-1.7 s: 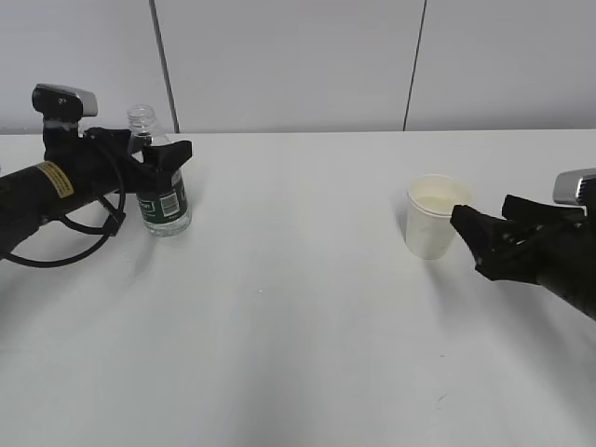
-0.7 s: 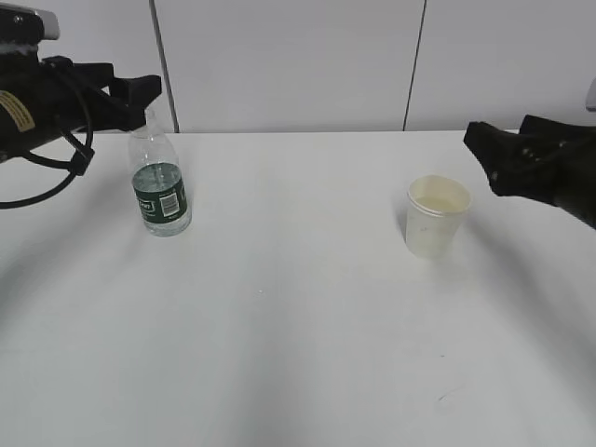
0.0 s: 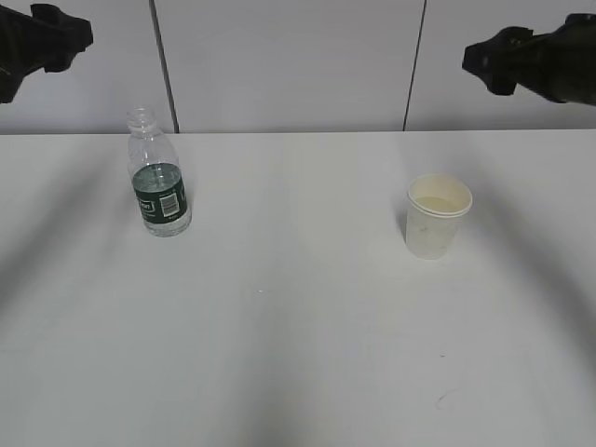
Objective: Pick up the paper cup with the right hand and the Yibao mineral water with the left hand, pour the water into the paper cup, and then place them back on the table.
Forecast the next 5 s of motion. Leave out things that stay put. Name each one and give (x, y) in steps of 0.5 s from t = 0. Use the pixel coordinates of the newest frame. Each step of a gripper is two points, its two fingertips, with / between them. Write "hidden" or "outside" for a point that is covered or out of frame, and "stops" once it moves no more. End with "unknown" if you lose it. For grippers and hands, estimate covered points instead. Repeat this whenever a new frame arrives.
robot's left gripper: (39, 31)/(79, 30) (17, 80)/(61, 77) outside/(38, 97) outside/(38, 158) outside outside outside stops
robot's right gripper: (470, 63)/(518, 65) (467, 80)/(515, 82) (468, 71)/(515, 73) (468, 72)/(515, 74) (470, 69)/(516, 71) (472, 66)/(518, 69) (472, 66)/(519, 69) (473, 66)/(520, 68) (477, 69)/(525, 69) (499, 55)/(551, 49) (537, 88)/(593, 84)

